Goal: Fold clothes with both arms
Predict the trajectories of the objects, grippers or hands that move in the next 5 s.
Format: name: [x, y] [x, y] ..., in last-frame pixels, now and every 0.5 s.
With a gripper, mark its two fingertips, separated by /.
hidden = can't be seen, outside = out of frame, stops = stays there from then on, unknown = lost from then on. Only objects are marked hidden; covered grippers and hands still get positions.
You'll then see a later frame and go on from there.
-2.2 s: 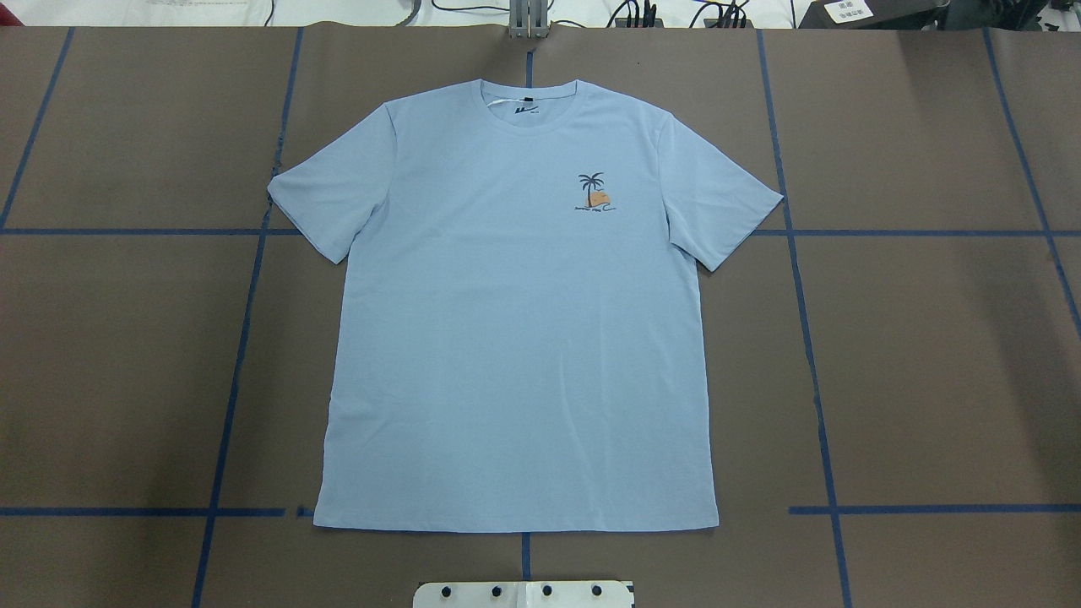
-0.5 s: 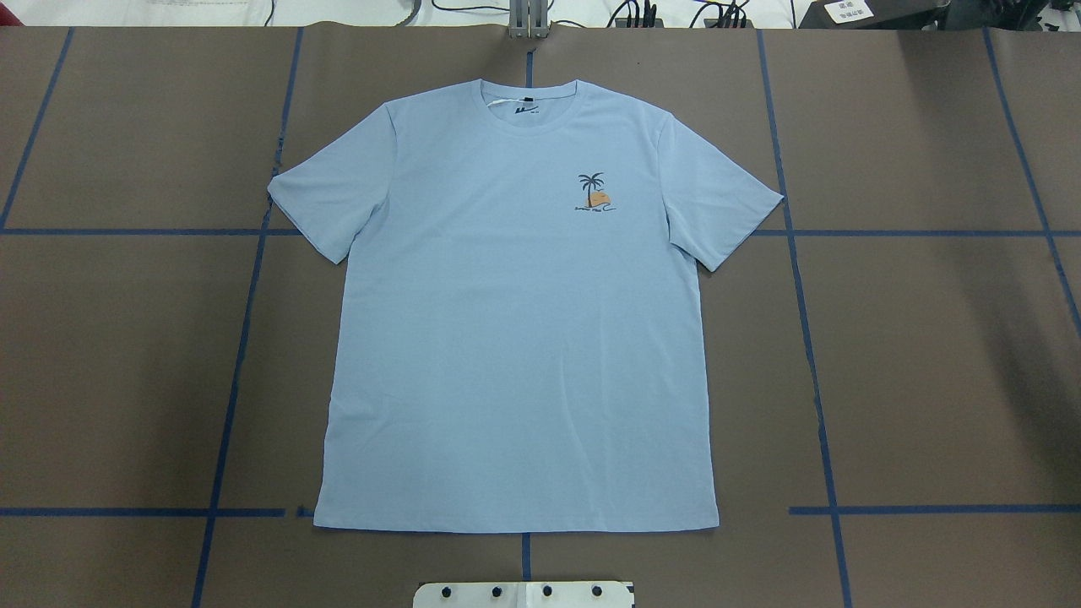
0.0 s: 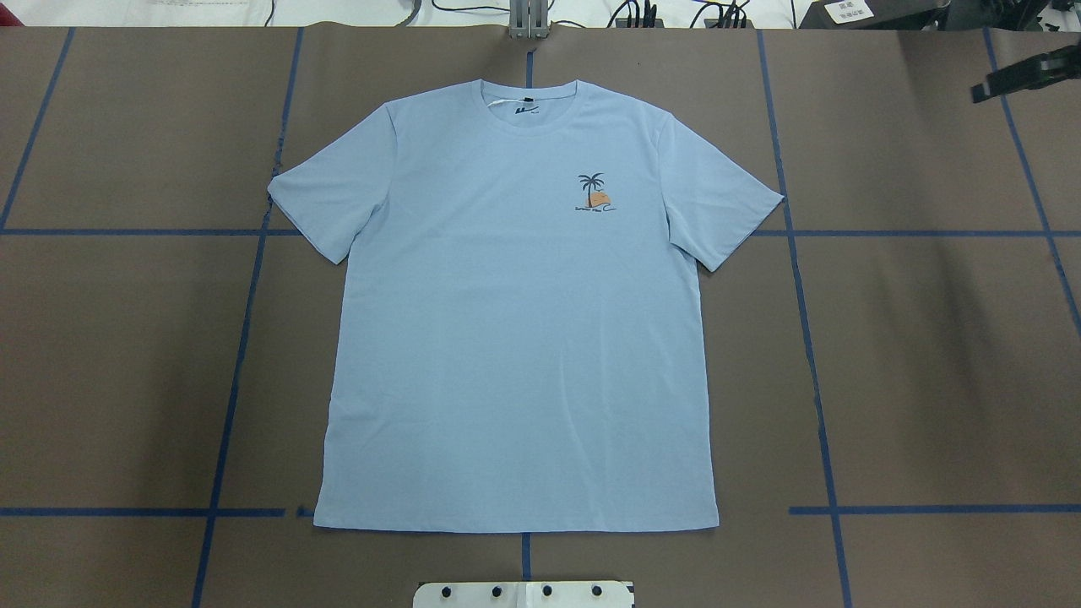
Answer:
robot's right gripper: [967, 99]/[1023, 87] [783, 110]/[836, 113] [745, 162]/[780, 163] [752, 182]/[785, 183] [749, 190]/[779, 191] [753, 195]/[784, 195] [758, 194]/[776, 195] [756, 187]/[757, 187] [710, 166]/[710, 166] [648, 179]/[648, 179] [623, 184]/[624, 184]

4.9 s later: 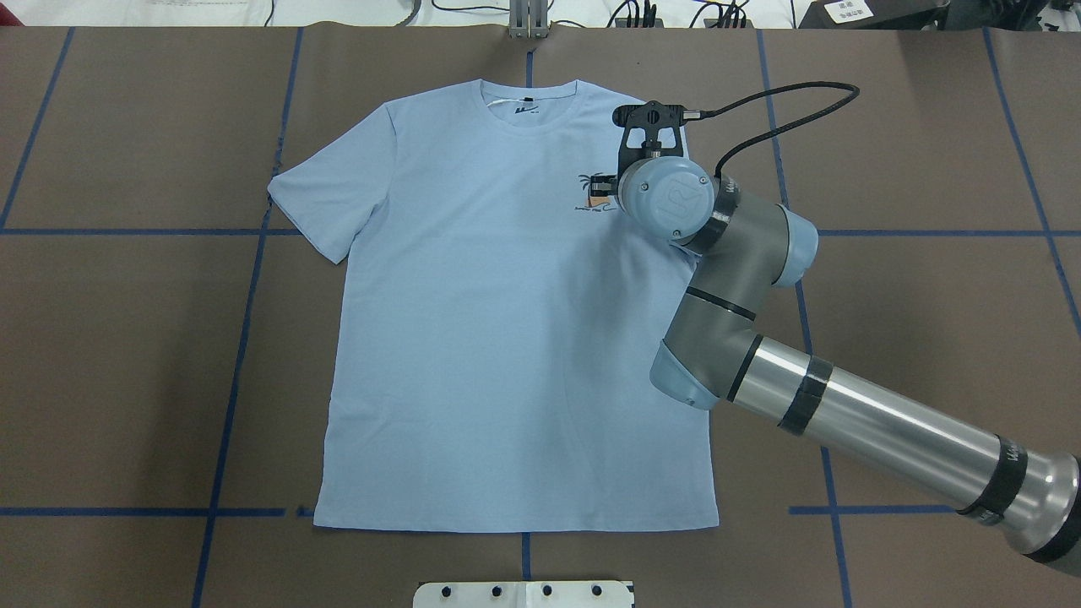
robot's left gripper: outside outside outside outside outside [34, 95]/[88, 113] [185, 139]/[222, 135] [244, 170]/[275, 166] [265, 186]/[291, 183] [277, 186]/[286, 185] [298, 169]/[299, 168]
robot's right gripper: [626, 184]/[627, 184] [616, 180]/[617, 180] [612, 177]/[612, 177] [598, 165]/[621, 167] [613, 111]/[675, 113] [751, 66]/[815, 64] [838, 55]/[903, 53] stops

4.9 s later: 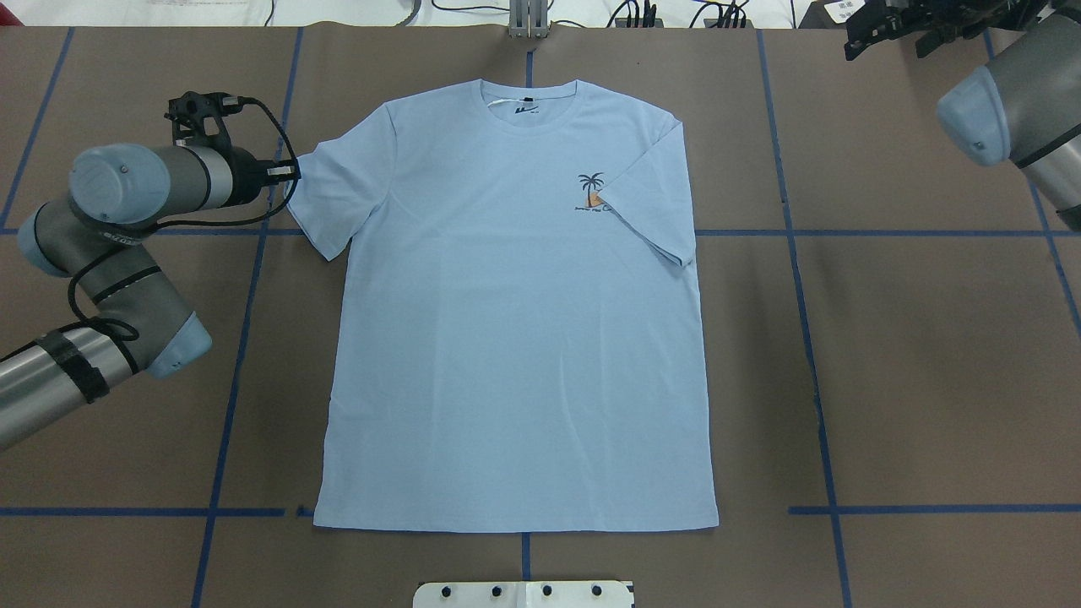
robot's left gripper: [294, 172]/[295, 172] [365, 175]/[366, 175] [419, 190]/[420, 190] [419, 191]/[419, 190] [423, 187]/[425, 187] [404, 200]/[454, 195] [373, 253]/[436, 252] [336, 360]/[399, 360] [305, 485]/[358, 478] [304, 526]/[339, 519] [315, 527]/[342, 522]
robot's right gripper: [846, 58]/[911, 55] [845, 59]/[910, 56] [847, 61]/[912, 59] [845, 63]/[910, 61] [843, 64]/[908, 61] [820, 100]/[885, 95] [759, 207]/[825, 207] [715, 382]/[785, 391] [699, 455]/[761, 470] stops

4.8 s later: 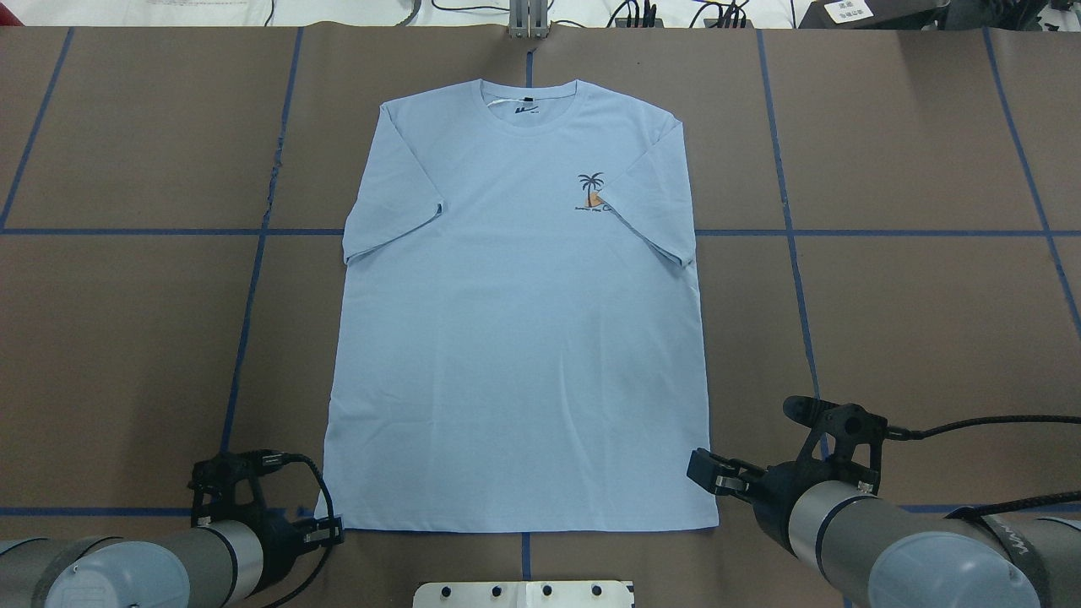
robot's left gripper: [310, 527]/[342, 522] [314, 527]/[341, 522] [312, 527]/[340, 522] [314, 525]/[338, 522] [323, 522]/[331, 521] [339, 518]/[340, 518] [356, 517]/[357, 517] stops
robot's right gripper: [697, 458]/[760, 473] [695, 457]/[760, 473] [695, 457]/[760, 473] [694, 457]/[761, 474] [694, 458]/[760, 475] [701, 467]/[747, 484] [701, 485]/[743, 503] [689, 501]/[726, 517] [692, 503]/[717, 514] [703, 506]/[710, 509] [714, 505]/[714, 505]

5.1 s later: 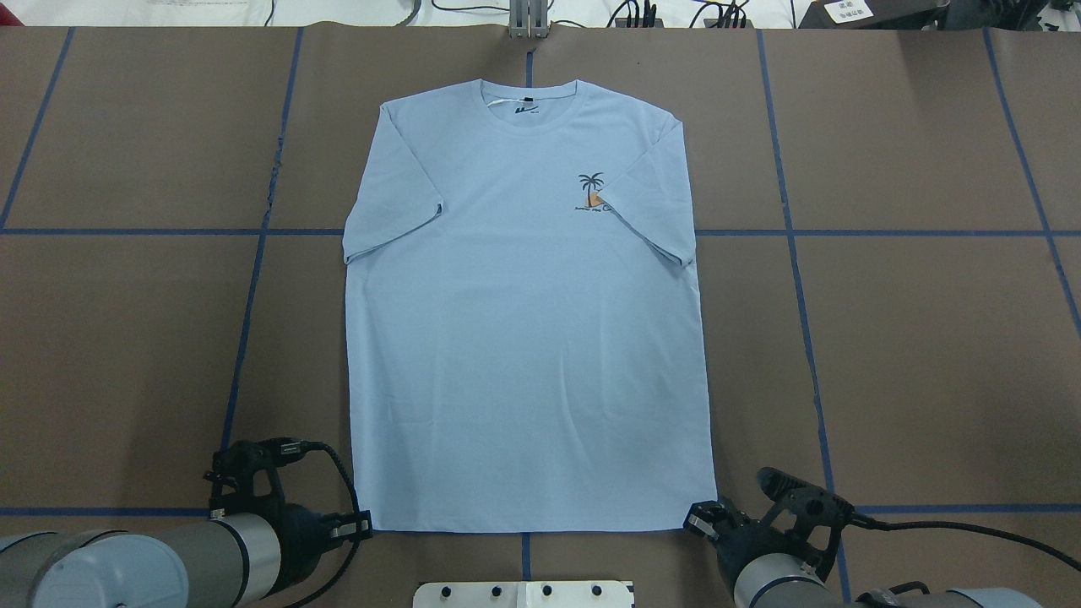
light blue T-shirt: [527, 314] [527, 356] [512, 367] [515, 290] [510, 273] [511, 268] [507, 262] stops
robot's left gripper: [362, 519]/[363, 519] [334, 547]/[335, 547] [283, 483]/[283, 483] [291, 299]/[292, 299] [310, 202]/[311, 202] [345, 167]/[345, 167] [342, 161]/[343, 161] [342, 156]/[343, 156] [342, 156]/[346, 157] [310, 166]/[352, 172] [274, 270]/[334, 278]
robot's right gripper: [717, 505]/[717, 505] [748, 513]/[748, 513] [751, 465]/[751, 465] [724, 329]/[725, 329] [701, 213]/[702, 213] [679, 175]/[679, 175] [685, 168]/[686, 168] [696, 163]/[696, 163] [691, 158]/[691, 159] [662, 148]/[696, 157] [642, 142]/[702, 157]

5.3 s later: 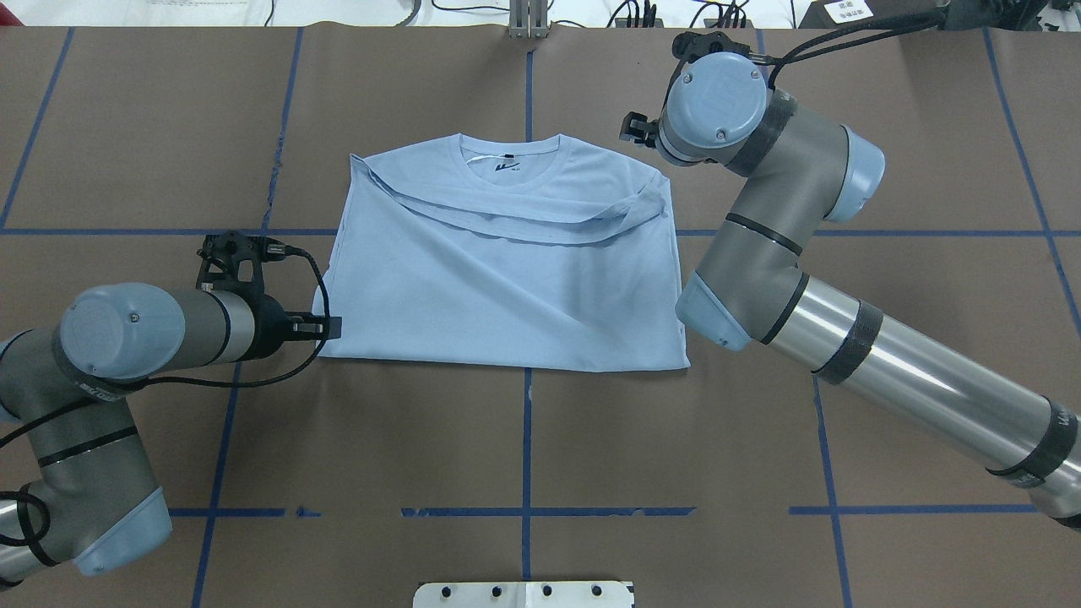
light blue T-shirt: [505, 258] [505, 258] [505, 258] [501, 260] [461, 251] [414, 231] [382, 210] stops
robot's left gripper: [291, 321]/[339, 324] [308, 338]/[336, 340] [318, 346]/[341, 348] [326, 345]/[326, 345] [263, 284]/[264, 284] [220, 151]/[221, 151] [239, 84]/[240, 84] [224, 81]/[264, 93] [215, 82]/[271, 99] stops
robot's right gripper: [641, 143]/[701, 158] [642, 143]/[702, 158] [643, 144]/[703, 159] [644, 144]/[704, 159] [645, 144]/[705, 159] [642, 143]/[702, 158] [628, 139]/[688, 156] [553, 149]/[606, 177] [497, 199]/[538, 224] [493, 246]/[529, 267] [500, 262]/[530, 278]

